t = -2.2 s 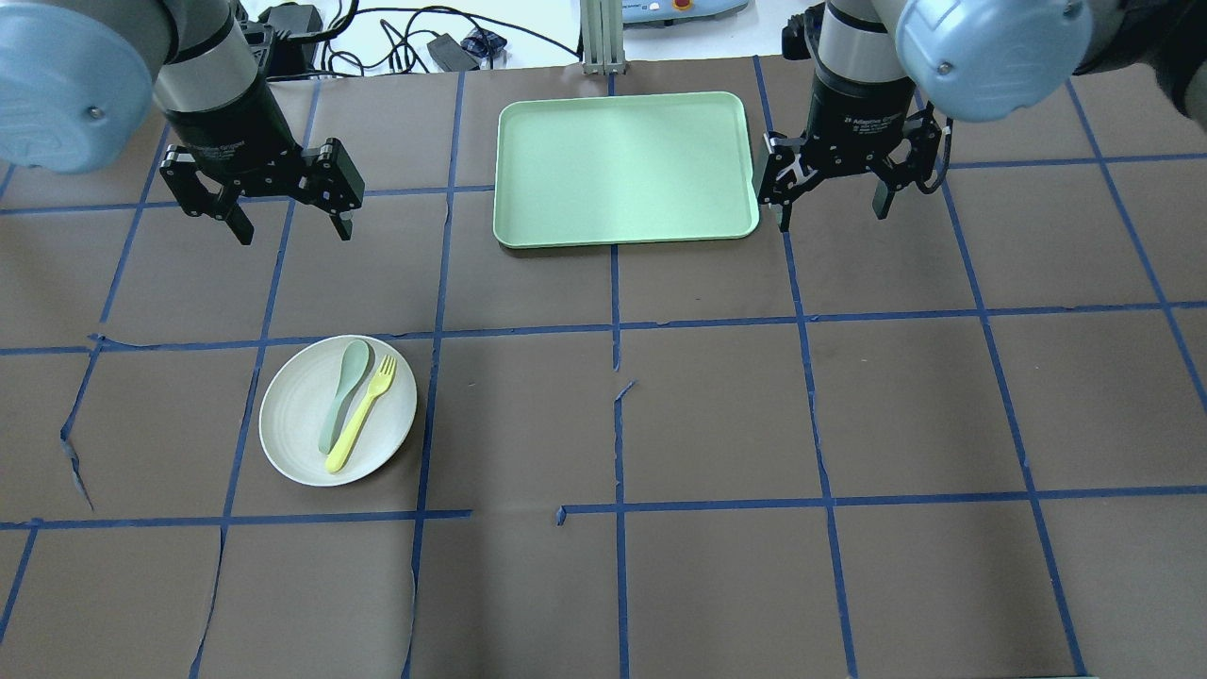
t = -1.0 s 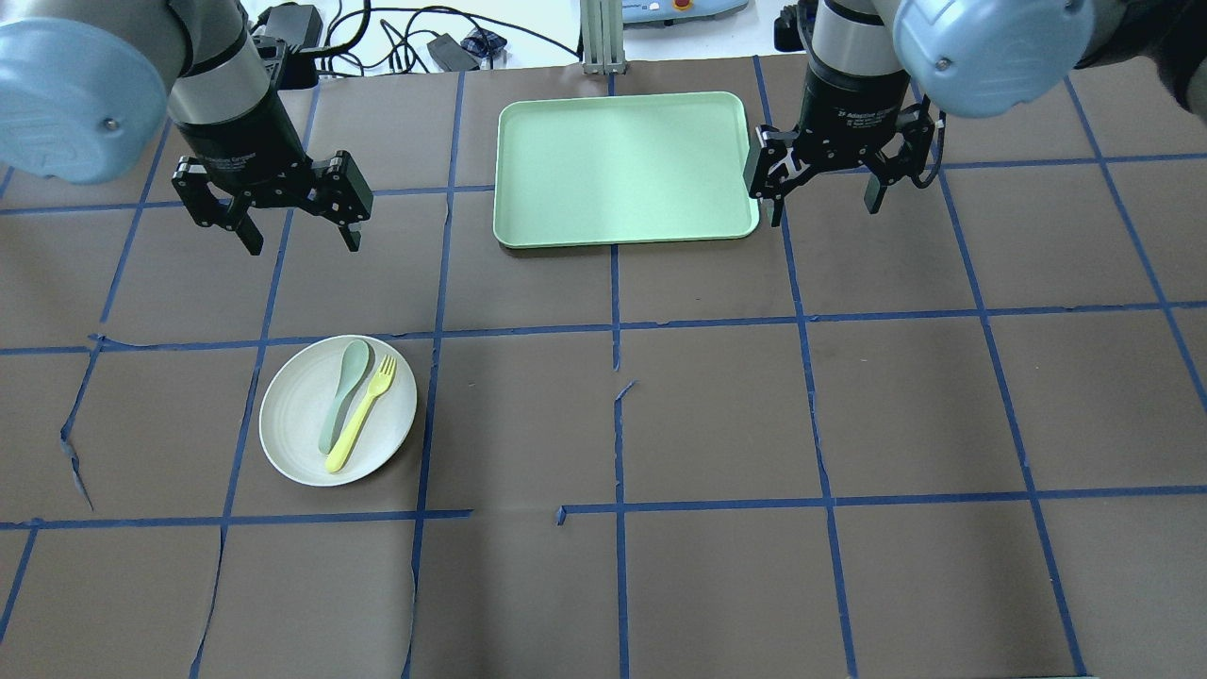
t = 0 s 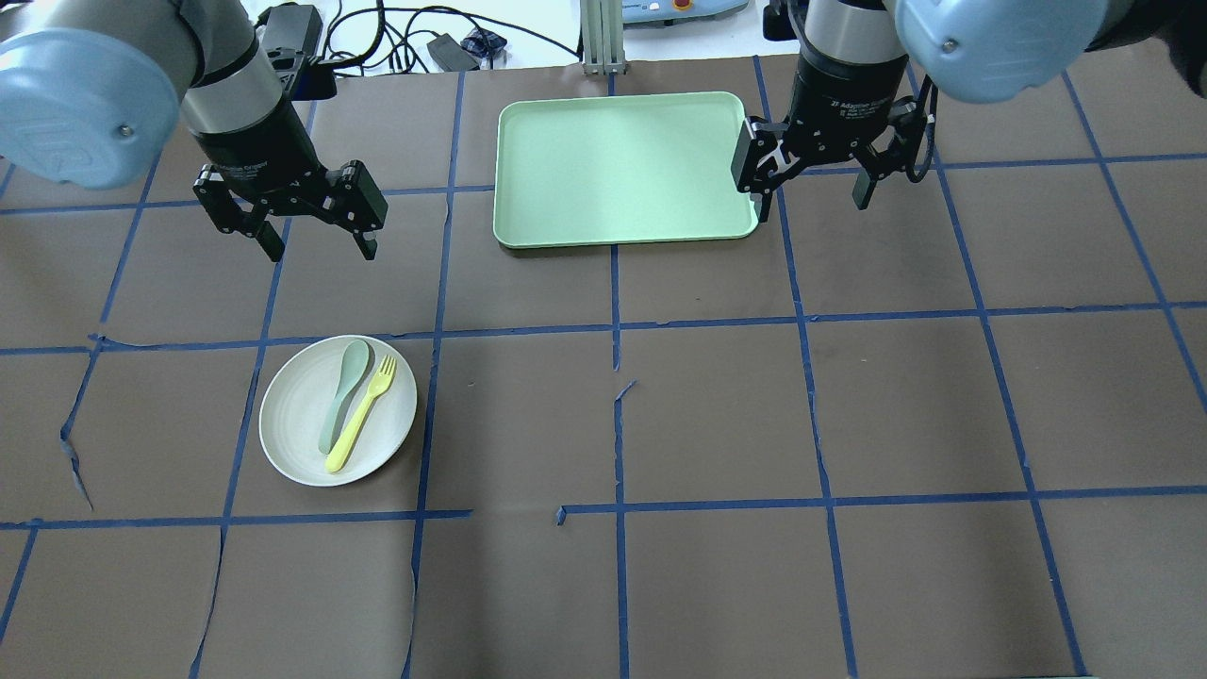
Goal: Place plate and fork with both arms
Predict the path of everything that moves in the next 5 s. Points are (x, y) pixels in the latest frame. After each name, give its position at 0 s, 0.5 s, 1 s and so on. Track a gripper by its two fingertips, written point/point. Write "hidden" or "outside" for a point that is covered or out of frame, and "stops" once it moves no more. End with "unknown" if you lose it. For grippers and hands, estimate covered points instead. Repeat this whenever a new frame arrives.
yellow plastic fork: (362, 413) (362, 413) (362, 413) (362, 413) (362, 413) (362, 413) (362, 413) (362, 413) (362, 413) (362, 413) (363, 388)
robot's left gripper: (286, 257)/(371, 255) (287, 258)/(372, 256) (287, 258)/(372, 256) (270, 249)/(355, 251) (193, 277)/(273, 278) (198, 326)/(272, 322) (214, 355)/(281, 355) (236, 381)/(297, 381) (252, 396)/(305, 398) (266, 397)/(300, 399) (280, 392)/(284, 393)

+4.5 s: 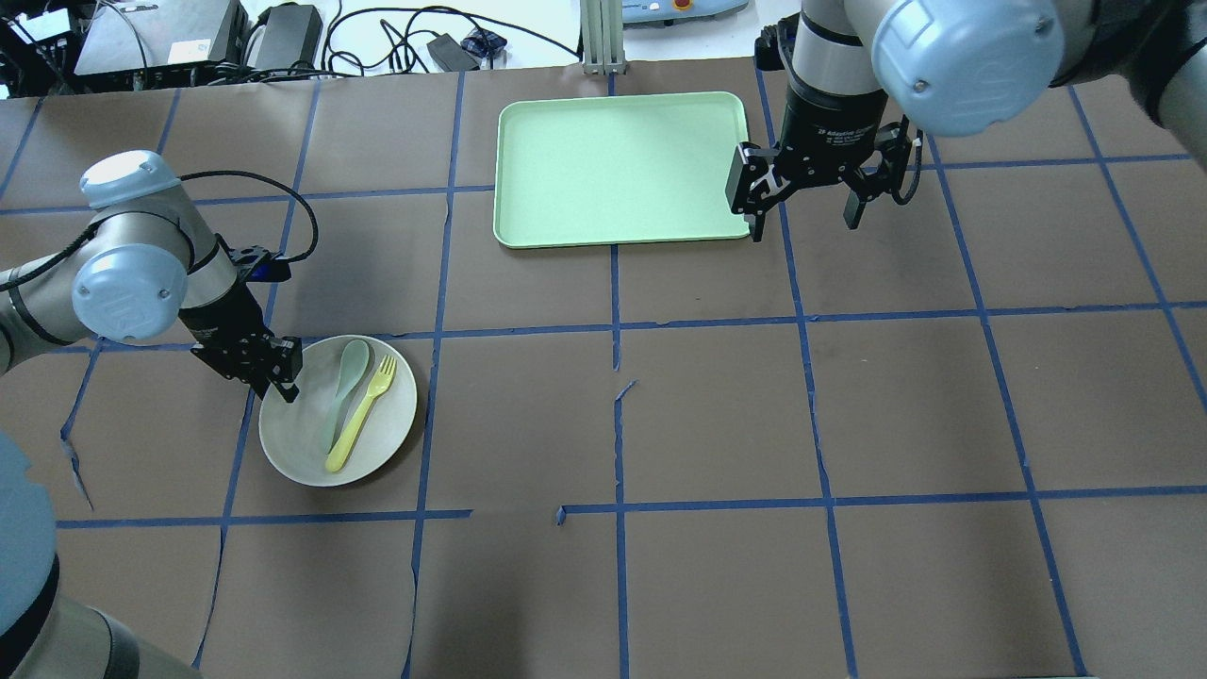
white round plate: (338, 409) (339, 384) (340, 359) (350, 330) (399, 275) (468, 212) (524, 169) (561, 150) (582, 150) (601, 164) (613, 179)
yellow plastic fork: (362, 413) (363, 386) (364, 359) (375, 331) (424, 275) (489, 212) (543, 168) (576, 148) (597, 148) (615, 161) (628, 175)
pale green spoon: (345, 389) (348, 363) (351, 338) (361, 310) (406, 256) (469, 196) (522, 154) (556, 138) (575, 139) (592, 152) (605, 166)
robot's left gripper: (269, 398)/(298, 399) (280, 391)/(283, 391) (269, 352)/(271, 352) (273, 331)/(276, 331) (318, 283)/(321, 282) (400, 228)/(403, 227) (455, 188)/(457, 187) (500, 176)/(502, 174) (520, 174)/(522, 173) (541, 196)/(544, 195) (550, 203)/(553, 201)

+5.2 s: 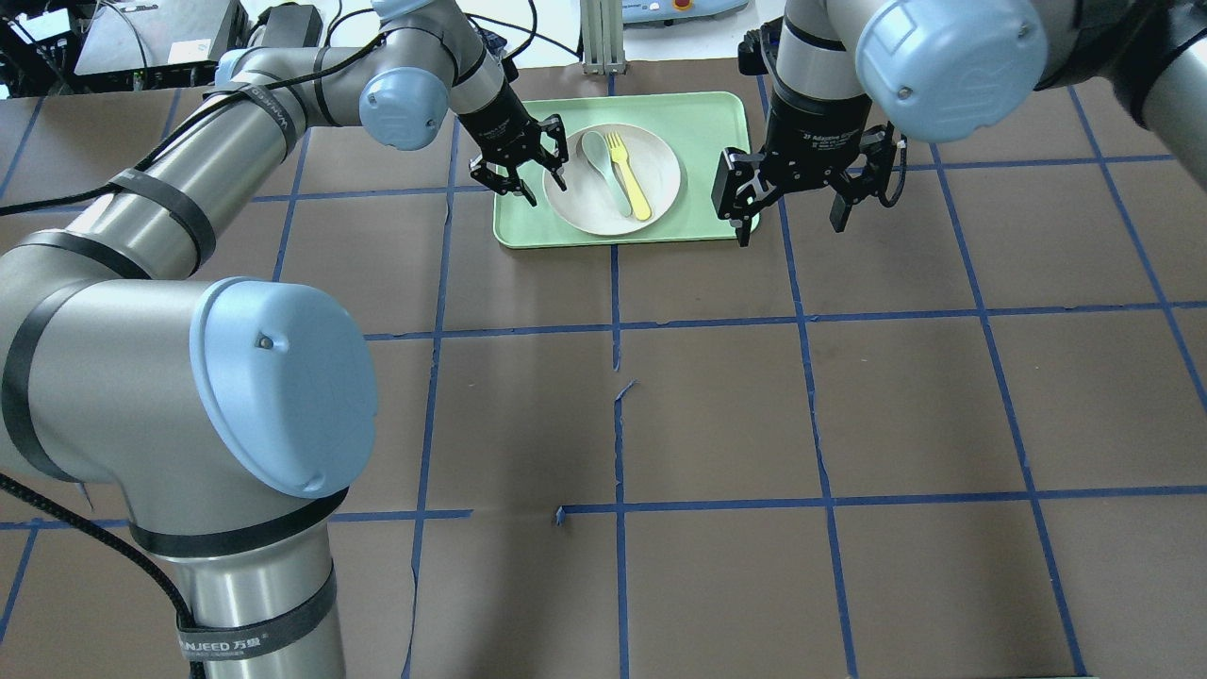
robot's left gripper: (535, 202)/(561, 189) (469, 205)/(528, 187) (440, 203)/(502, 188) (443, 217)/(504, 203) (445, 226)/(504, 212) (415, 219)/(477, 207) (377, 219)/(442, 210) stops
robot's right gripper: (745, 237)/(832, 225) (730, 204)/(812, 192) (711, 182)/(784, 164) (683, 174)/(747, 157) (652, 177)/(710, 160) (630, 174)/(684, 158) (622, 175)/(663, 163) (614, 183)/(650, 172) (618, 185)/(646, 176) (620, 185)/(647, 175) (620, 168)/(646, 159)

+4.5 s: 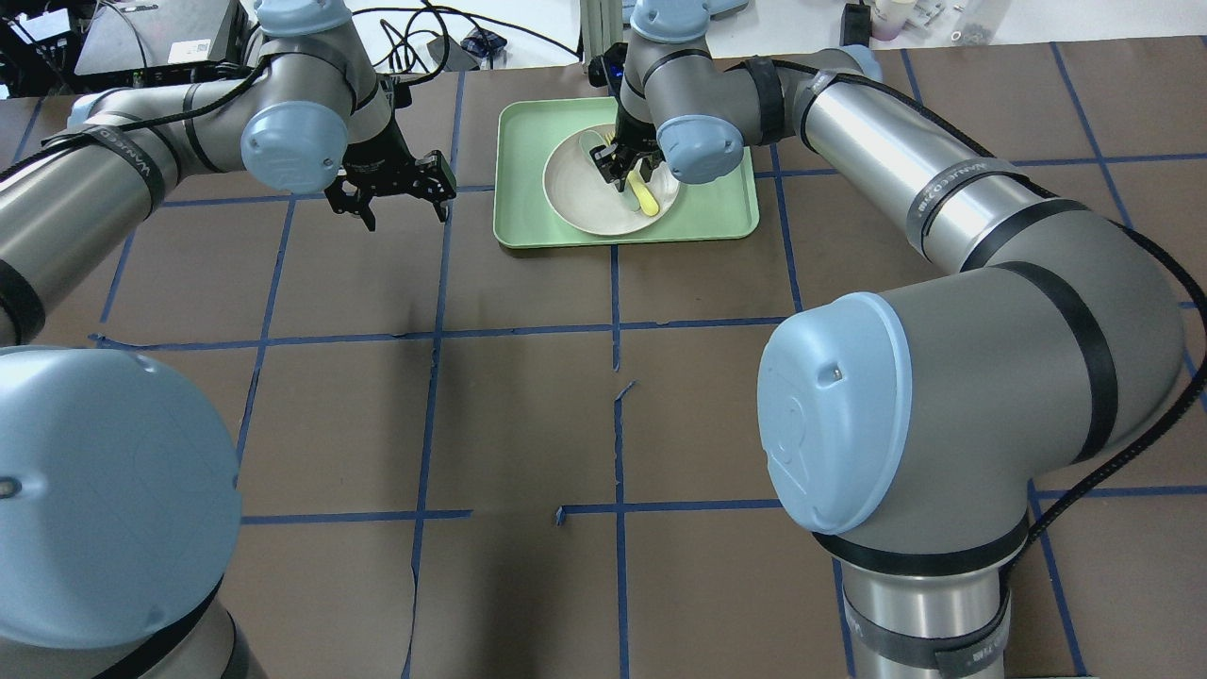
yellow plastic fork: (630, 172) (630, 172) (630, 172) (630, 172) (631, 172) (634, 162) (638, 147) (685, 138) (713, 157) stops
robot's right gripper: (620, 182)/(646, 173) (621, 168)/(646, 159) (629, 171)/(649, 164) (627, 177)/(649, 169) (627, 182)/(647, 175) (633, 182)/(643, 179) (631, 160)/(642, 157) (683, 138)/(694, 137) (707, 162)/(717, 161) (700, 167)/(710, 166) (699, 151)/(737, 147)

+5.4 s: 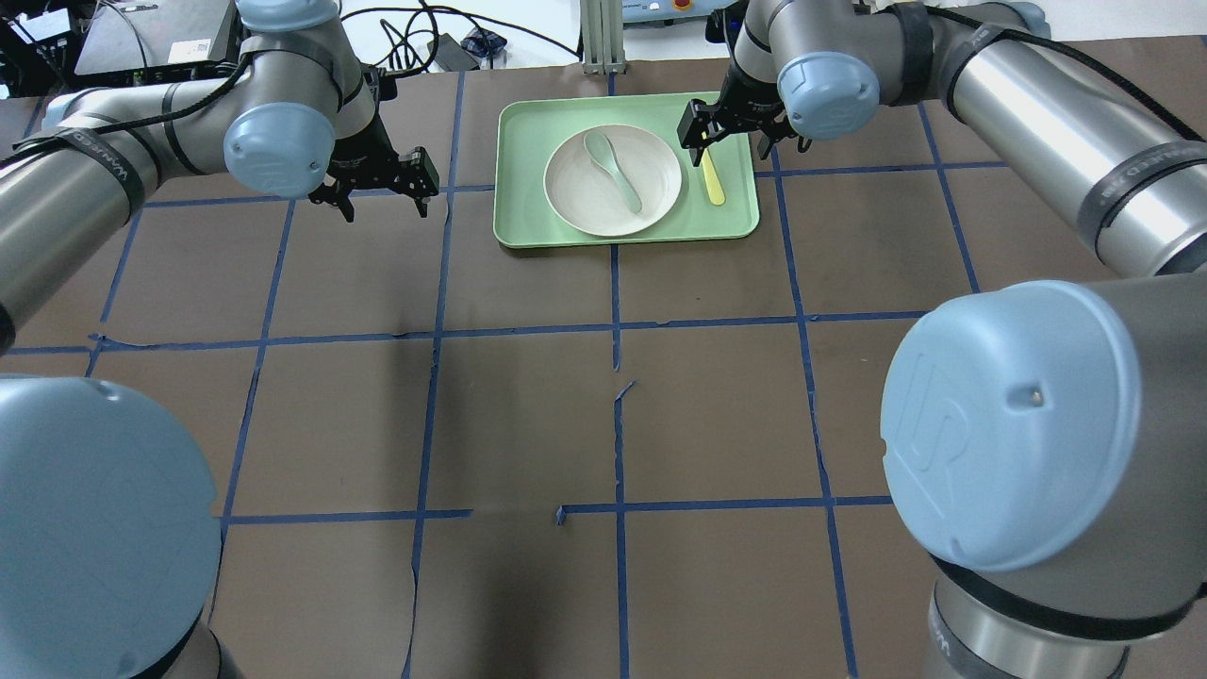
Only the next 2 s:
robot's left gripper: (356, 220)/(423, 215) (322, 214)/(396, 211) (275, 225)/(359, 228) (268, 247)/(359, 246) (274, 247)/(365, 240)
robot's right gripper: (699, 159)/(760, 153) (734, 193)/(807, 183) (784, 213)/(868, 197) (783, 214)/(871, 200) (773, 207)/(862, 192)

